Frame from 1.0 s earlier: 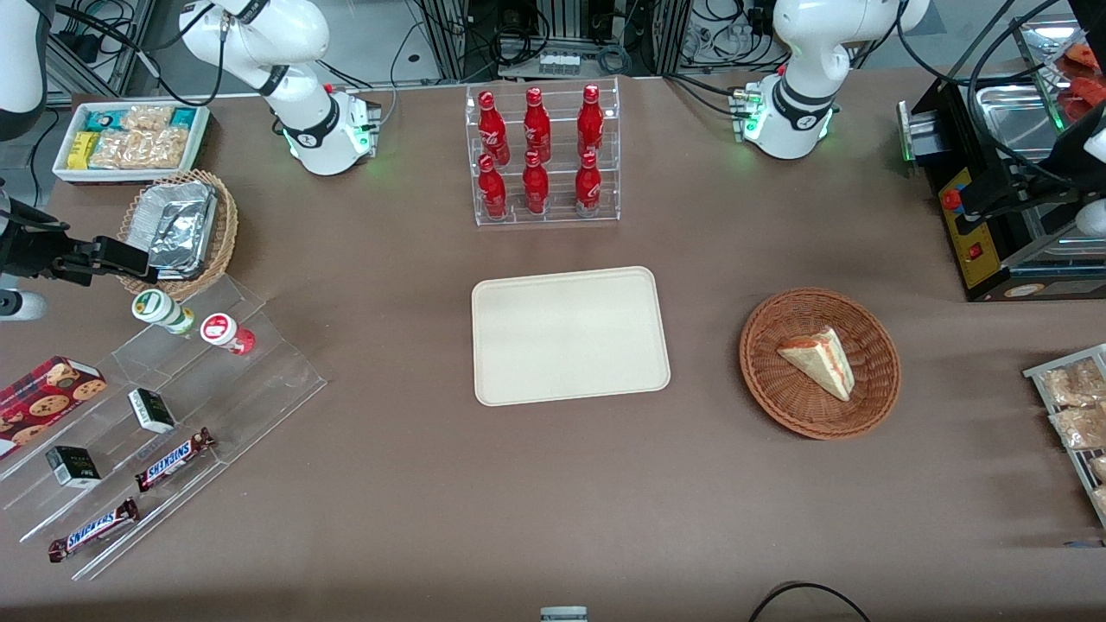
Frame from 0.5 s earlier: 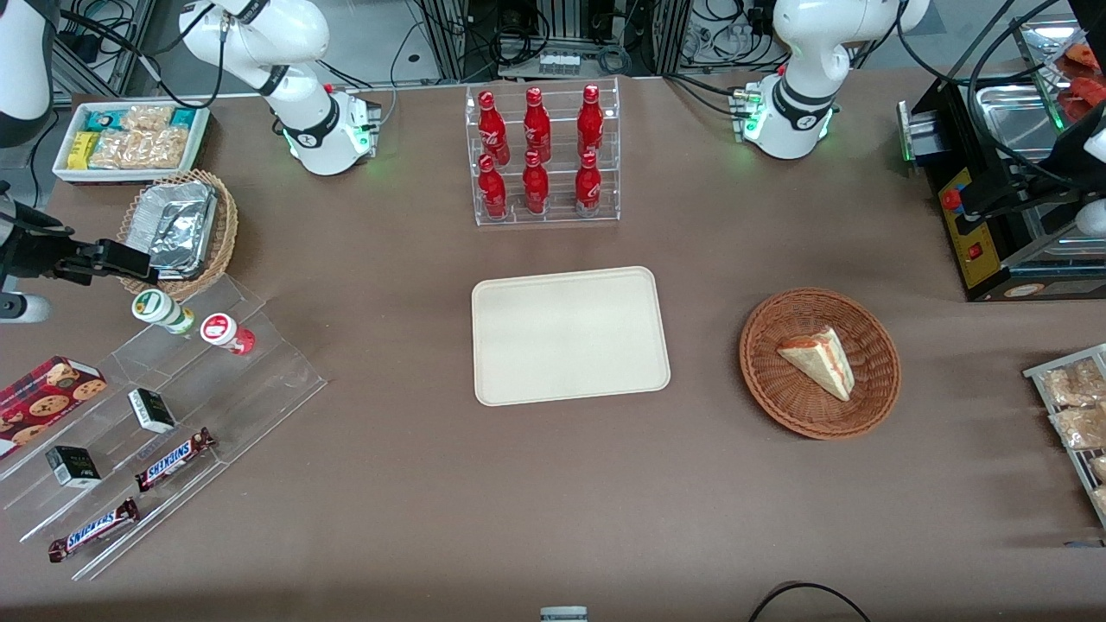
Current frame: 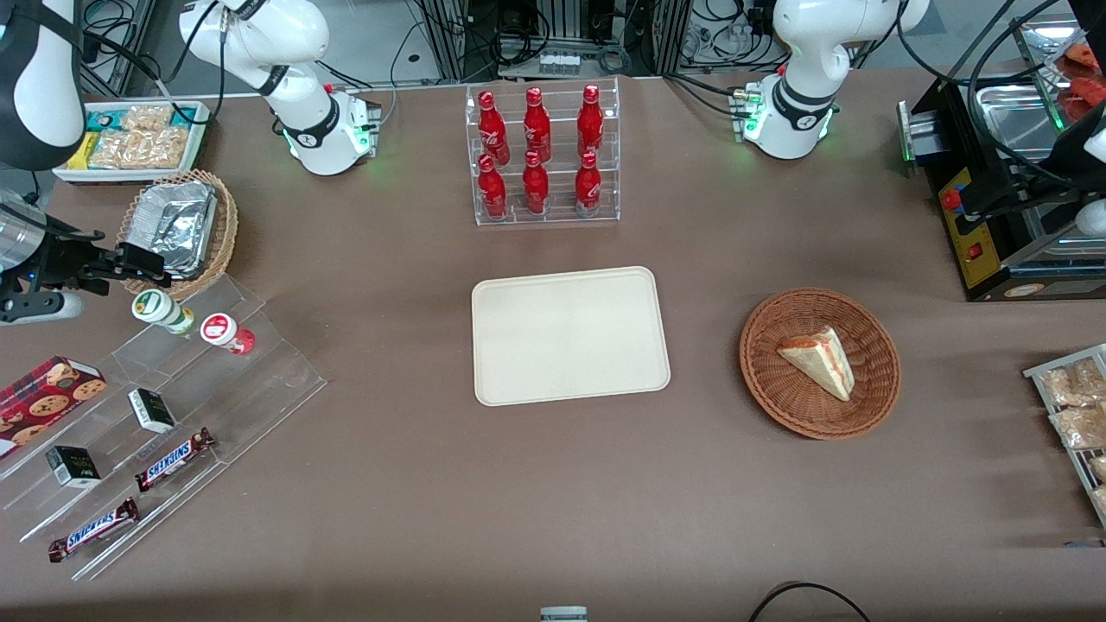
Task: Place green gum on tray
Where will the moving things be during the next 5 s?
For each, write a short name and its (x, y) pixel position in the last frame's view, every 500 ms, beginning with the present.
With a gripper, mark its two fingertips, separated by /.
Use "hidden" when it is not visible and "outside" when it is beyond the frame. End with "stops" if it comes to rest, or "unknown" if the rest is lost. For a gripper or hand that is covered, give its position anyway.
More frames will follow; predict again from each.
green and white gum bottle: (162, 311) (162, 311) (162, 311) (162, 311) (162, 311) (161, 310) (160, 307) (198, 293) (304, 288) (434, 304) hidden
gripper: (111, 290)/(169, 283) (107, 308)/(160, 283) (111, 317)/(162, 289) (130, 319)/(179, 292) (131, 319)/(179, 293) (143, 316)/(173, 299) (135, 311)/(165, 293) (153, 296)/(185, 277) (284, 282)/(319, 269) (421, 297)/(455, 293) (512, 310)/(543, 309)

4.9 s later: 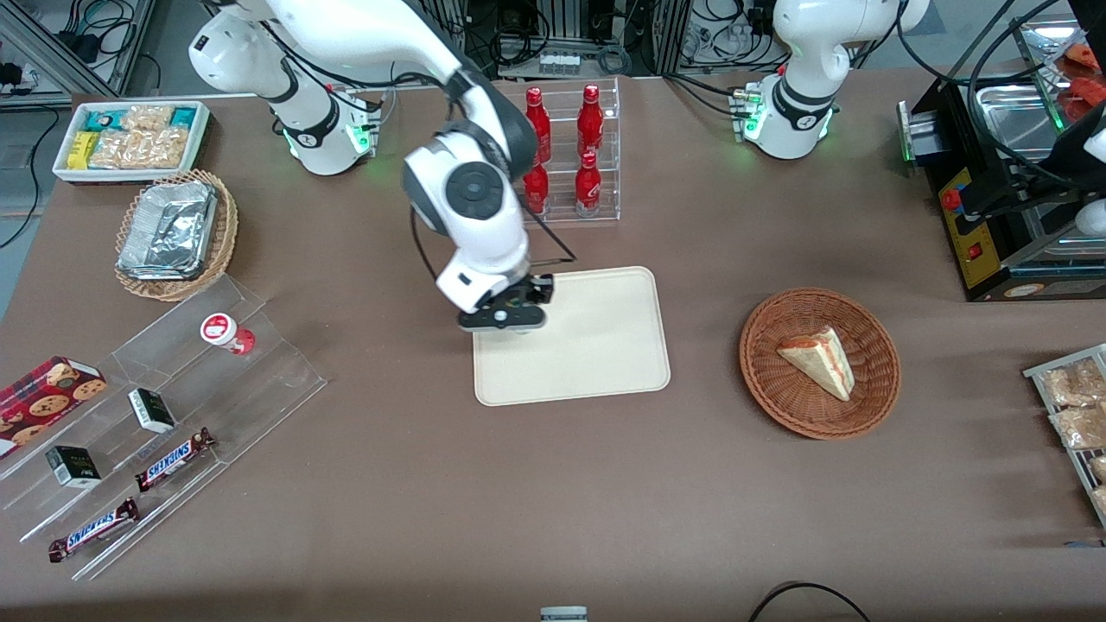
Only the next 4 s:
gripper: (502, 309)/(533, 307) (543, 315)/(572, 315) (551, 318)/(578, 318) (551, 318)/(582, 318) (543, 323)/(589, 324) (447, 306)/(502, 303) (284, 270)/(342, 268) (187, 249)/(245, 248) (143, 252)/(202, 252)

